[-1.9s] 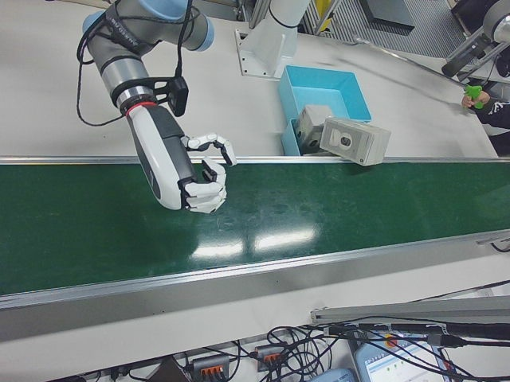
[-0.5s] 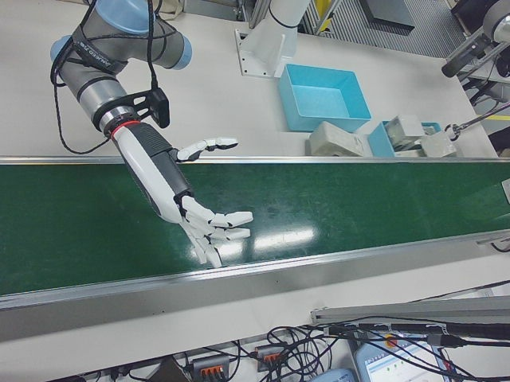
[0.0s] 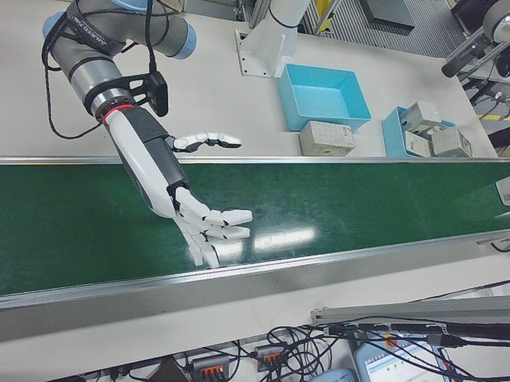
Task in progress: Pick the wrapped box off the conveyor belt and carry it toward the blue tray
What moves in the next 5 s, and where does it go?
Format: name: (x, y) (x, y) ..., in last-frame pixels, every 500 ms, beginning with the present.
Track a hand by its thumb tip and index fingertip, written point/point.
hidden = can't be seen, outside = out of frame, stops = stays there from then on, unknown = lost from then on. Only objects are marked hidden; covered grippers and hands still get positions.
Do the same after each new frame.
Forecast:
large wrapped white box: (505, 191) (503, 191) (501, 190) (498, 190) (495, 189) (492, 188) (489, 187) (486, 187) (483, 186) (478, 186) (472, 186)
blue plastic tray: (324, 99) (324, 99) (324, 99) (324, 99) (324, 99) (323, 99) (316, 104) (308, 108) (302, 113) (306, 122) (310, 131)
small white carton: (327, 141) (327, 141) (327, 141) (330, 141) (353, 139) (372, 137) (372, 137) (372, 138) (372, 138) (374, 137) (376, 136)
reacher tool with green handle: (496, 107) (468, 110) (441, 112) (422, 114) (442, 117) (457, 119) (439, 120) (421, 122) (406, 124) (417, 128) (429, 132)
white five-fingered robot hand: (241, 144)/(252, 215) (224, 124)/(230, 190) (207, 104)/(207, 165) (196, 90)/(193, 145) (213, 109)/(219, 153) (232, 127)/(246, 161) (267, 137)/(283, 170) (302, 147)/(319, 179) (333, 155)/(351, 186) (328, 147)/(346, 184) (324, 138)/(341, 181)

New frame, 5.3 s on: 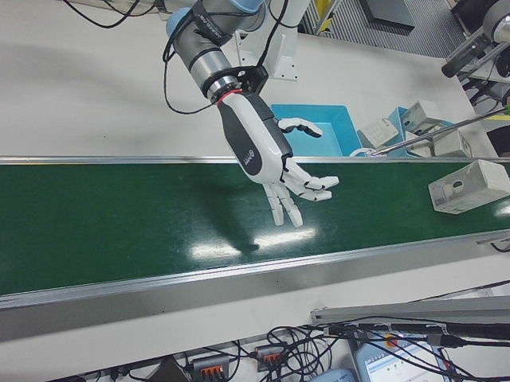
large wrapped white box: (469, 186) (462, 187) (455, 187) (448, 188) (440, 188) (432, 188) (423, 189) (414, 189) (404, 189) (395, 189) (386, 190)
blue plastic tray: (420, 140) (420, 140) (420, 140) (420, 140) (420, 140) (425, 139) (435, 138) (445, 137) (467, 134) (489, 131) (487, 132)
printed white carton: (421, 119) (421, 119) (421, 119) (421, 119) (422, 119) (428, 120) (437, 122) (447, 125) (472, 122) (499, 118) (498, 144)
reacher tool with green handle: (434, 134) (421, 114) (414, 98) (434, 104) (411, 88) (398, 81) (394, 81) (390, 81) stops
white five-fingered robot hand: (322, 134)/(338, 180) (315, 126)/(327, 182) (309, 121)/(318, 183) (311, 128)/(321, 181) (312, 141)/(322, 192) (314, 147)/(323, 198) (316, 149)/(325, 200) (317, 150)/(327, 203) (319, 151)/(330, 201) (322, 152)/(334, 199) (325, 144)/(335, 198)
human hand: outside outside (493, 81)/(491, 95) (503, 77)/(500, 91) (481, 84)/(473, 91) (469, 93)/(463, 97) (468, 102)/(466, 108) (467, 111)/(470, 119) outside outside outside

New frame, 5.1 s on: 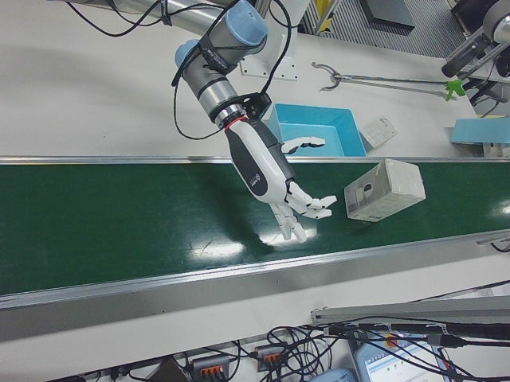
large wrapped white box: (385, 190) (374, 191) (364, 191) (353, 192) (344, 190) (336, 188) (327, 186) (332, 171) (343, 152) (360, 115) (368, 93)
blue plastic tray: (486, 132) (473, 107) (458, 100) (442, 98) (429, 96) (417, 93) (404, 91) stops
small white carton: (377, 135) (377, 135) (377, 135) (377, 135) (377, 135) (377, 135) (377, 135) (377, 135) (377, 135) (377, 136) (402, 137)
printed white carton: (498, 147) (478, 144) stops
reacher tool with green handle: (390, 81) (390, 81) (390, 81) (390, 81) (389, 77) (388, 71) (387, 65) (409, 78) (440, 98) (446, 105) (460, 111)
white five-fingered robot hand: (325, 142)/(335, 198) (322, 150)/(335, 198) (319, 155)/(332, 202) (316, 159)/(327, 208) (316, 159)/(329, 209) (317, 159)/(334, 209) (318, 158)/(338, 209) (320, 147)/(344, 192) (322, 133)/(349, 168) (342, 101)/(368, 129) (353, 82)/(377, 107)
human hand: outside outside outside (471, 104)/(477, 95) (467, 97)/(470, 92) (461, 88)/(461, 87) (456, 78)/(453, 82) (472, 75)/(469, 83) (497, 75)/(494, 86) outside outside

